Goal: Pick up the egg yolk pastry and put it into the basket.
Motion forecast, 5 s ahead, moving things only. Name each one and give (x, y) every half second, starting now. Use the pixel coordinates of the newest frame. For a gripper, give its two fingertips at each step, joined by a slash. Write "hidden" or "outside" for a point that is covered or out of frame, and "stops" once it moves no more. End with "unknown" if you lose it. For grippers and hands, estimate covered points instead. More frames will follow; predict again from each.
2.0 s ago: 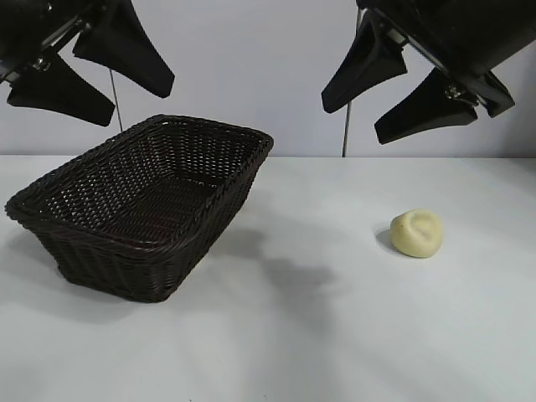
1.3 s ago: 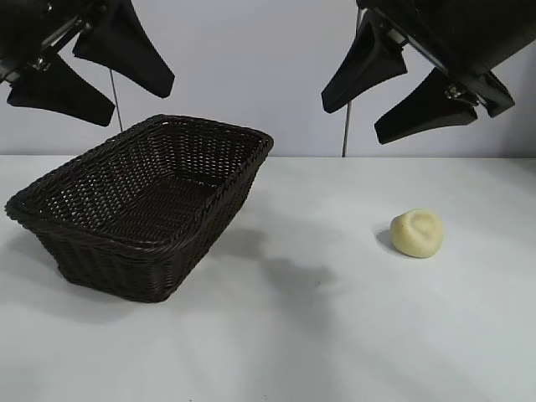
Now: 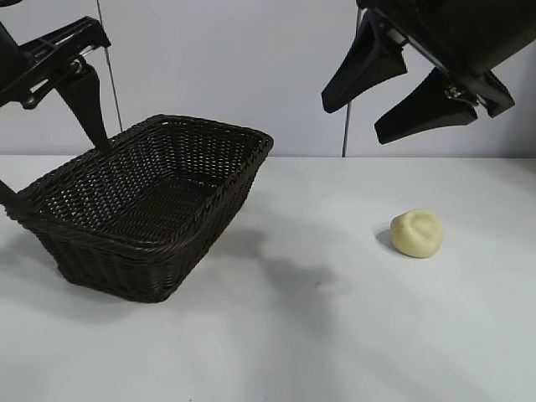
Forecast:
dark wicker basket: (142, 208) (142, 208) (142, 208) (144, 207) (160, 205) (177, 201) (207, 192) (219, 198) (221, 220) (222, 231) (220, 237)
robot's left gripper: (33, 207)/(94, 169) (30, 200)/(86, 161) (55, 243)/(107, 207) (73, 285)/(120, 250) (95, 265)/(103, 258) (100, 250)/(108, 244) (89, 219)/(97, 214) (94, 192)/(102, 188) (108, 211)/(116, 208) (113, 225)/(120, 223) (102, 228)/(139, 215)

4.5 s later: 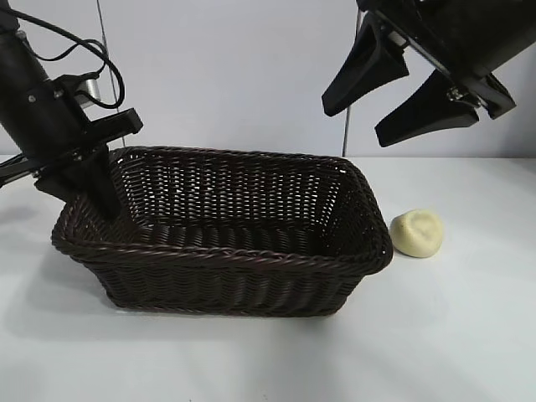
robot's left gripper: (113, 225)/(120, 223) (101, 227)/(139, 214) (34, 165)/(78, 161) outside outside outside stops
robot's right gripper: (332, 117)/(367, 141) (332, 117)/(367, 141) (332, 117)/(367, 140) (333, 119)/(369, 142) (333, 119)/(369, 142) (333, 119)/(369, 142) (333, 120)/(369, 143) (333, 121)/(369, 144) (336, 125)/(373, 149) (386, 124)/(426, 143) (418, 146)/(455, 163)

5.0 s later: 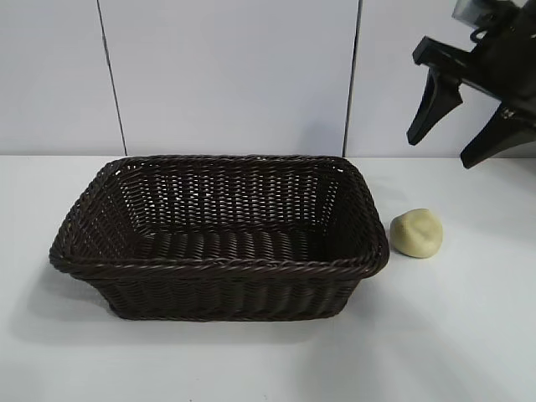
yellow egg yolk pastry: (416, 233) (421, 231) (425, 228) (435, 186) (429, 126) (340, 104) (226, 116) (213, 198) (218, 236) (220, 253) (221, 254)
robot's right gripper: (418, 146)/(455, 163) (403, 216)/(438, 231) (423, 246)/(436, 251) (437, 198)/(439, 199) (457, 113)/(459, 113) (348, 109)/(350, 110) (216, 110)/(219, 111) (212, 206)/(214, 206) (214, 247)/(223, 247) (205, 254)/(242, 257) (235, 219)/(274, 219)

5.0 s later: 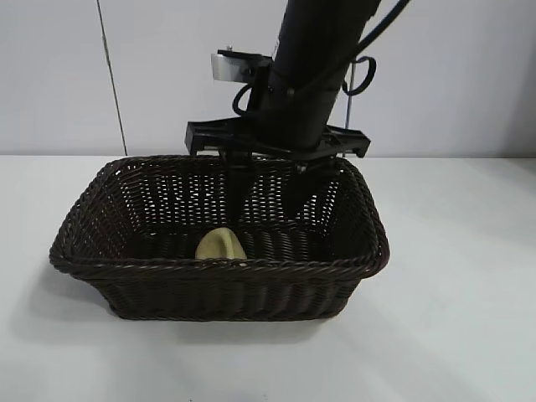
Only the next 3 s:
robot's right gripper: (234, 225)/(272, 224) (295, 151)/(333, 152) (406, 135)/(444, 134) (490, 130)/(530, 131) (533, 155)/outside outside outside

